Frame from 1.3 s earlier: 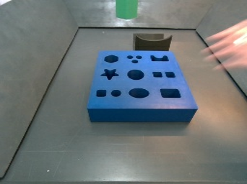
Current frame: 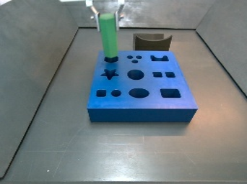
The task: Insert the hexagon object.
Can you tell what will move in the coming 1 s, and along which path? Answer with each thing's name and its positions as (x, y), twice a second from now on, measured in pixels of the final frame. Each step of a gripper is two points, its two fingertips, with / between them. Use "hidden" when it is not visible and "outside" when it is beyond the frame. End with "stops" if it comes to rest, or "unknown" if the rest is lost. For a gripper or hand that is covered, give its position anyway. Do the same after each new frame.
green hexagonal peg: (109, 36) (109, 42) (110, 53)
robot gripper: (99, 32)/(117, 31) (100, 37)/(117, 36) (101, 48)/(117, 47)

